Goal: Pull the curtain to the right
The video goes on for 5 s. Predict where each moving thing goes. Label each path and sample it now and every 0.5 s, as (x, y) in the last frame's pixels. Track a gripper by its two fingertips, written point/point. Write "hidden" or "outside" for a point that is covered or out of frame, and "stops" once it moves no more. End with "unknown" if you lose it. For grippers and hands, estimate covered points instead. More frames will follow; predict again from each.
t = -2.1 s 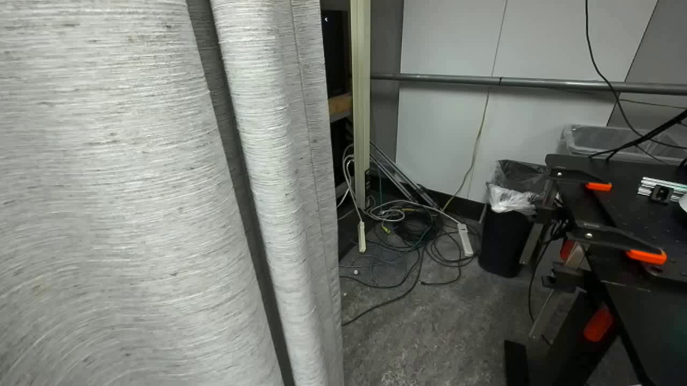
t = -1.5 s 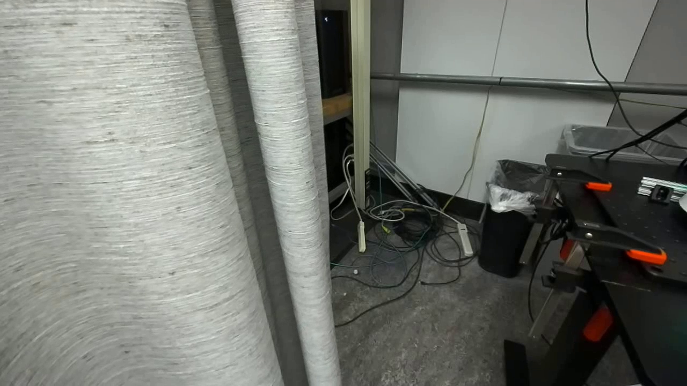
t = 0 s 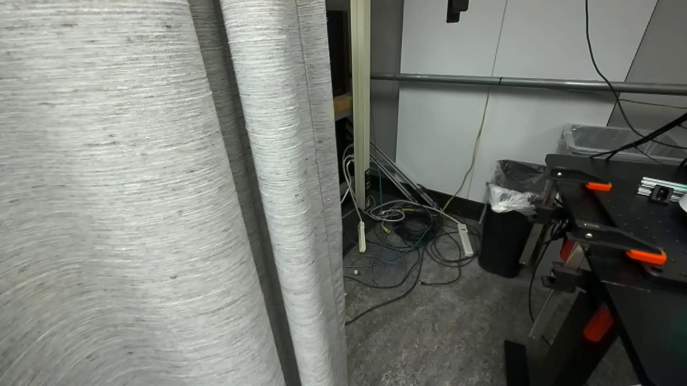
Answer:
light gray curtain: (170, 196) (167, 196) (165, 196) (166, 196) (167, 196) (167, 196) (164, 196) (161, 196) (161, 197) (156, 199) (149, 199)
black robot gripper: (453, 21)/(463, 10) (422, 57)/(435, 49) (372, 63)/(384, 52) (335, 57)/(346, 42) (328, 50)/(337, 34) (324, 44)/(330, 28) (312, 48)/(317, 36) (302, 59)/(310, 56) (294, 59)/(308, 63) (277, 43)/(288, 47) (261, 25)/(269, 29)

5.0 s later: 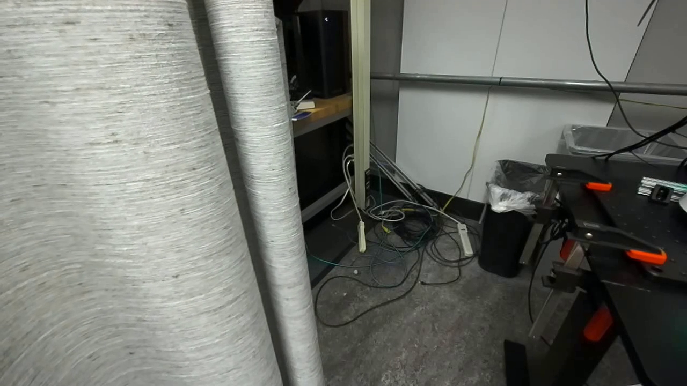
light gray curtain: (149, 199) (162, 197) (174, 195) (185, 192) (196, 190) (206, 187) stops

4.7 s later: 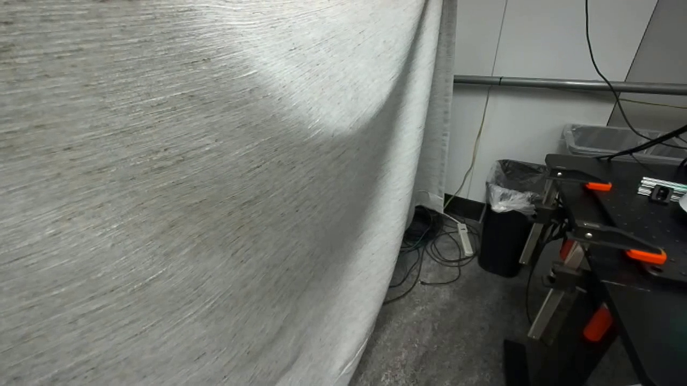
light gray curtain: (209, 183) (209, 183) (208, 183) (209, 183) (209, 183) (210, 183) (210, 183) (210, 183) (210, 183) (215, 182) (224, 182)

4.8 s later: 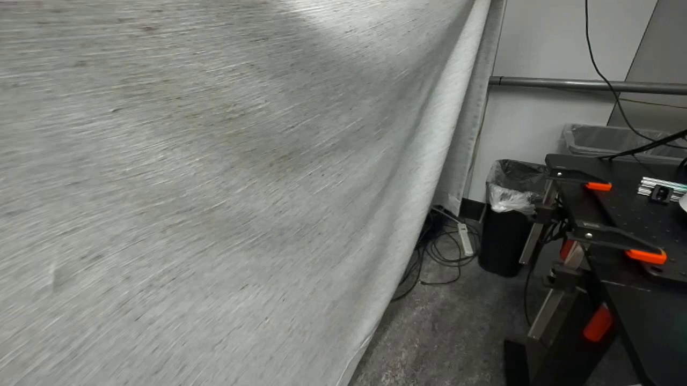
light gray curtain: (220, 181) (230, 183) (240, 185) (239, 186) (239, 187) (243, 187) (243, 186) (238, 185) stops

